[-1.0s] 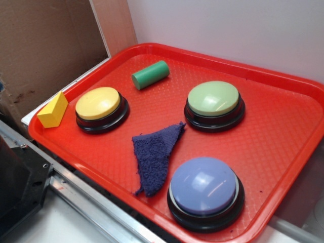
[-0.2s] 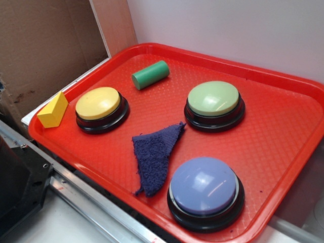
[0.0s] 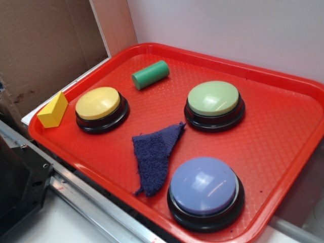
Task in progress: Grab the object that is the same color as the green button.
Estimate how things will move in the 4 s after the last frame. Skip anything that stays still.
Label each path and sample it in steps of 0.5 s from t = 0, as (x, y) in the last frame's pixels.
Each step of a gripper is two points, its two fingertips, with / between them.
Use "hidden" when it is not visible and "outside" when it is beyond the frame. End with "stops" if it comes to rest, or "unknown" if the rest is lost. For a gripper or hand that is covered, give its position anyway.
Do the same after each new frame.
green cylinder block: (150, 75) (150, 75) (150, 75) (150, 75) (150, 75) (148, 71) (144, 65) (136, 44) (115, 4)
robot's right gripper: outside (77, 16)/(101, 23) (82, 23)/(104, 31) (108, 33)/(129, 42) (129, 57)/(149, 68) (123, 74)/(142, 88) (122, 77)/(136, 88) (114, 53)/(134, 61) outside

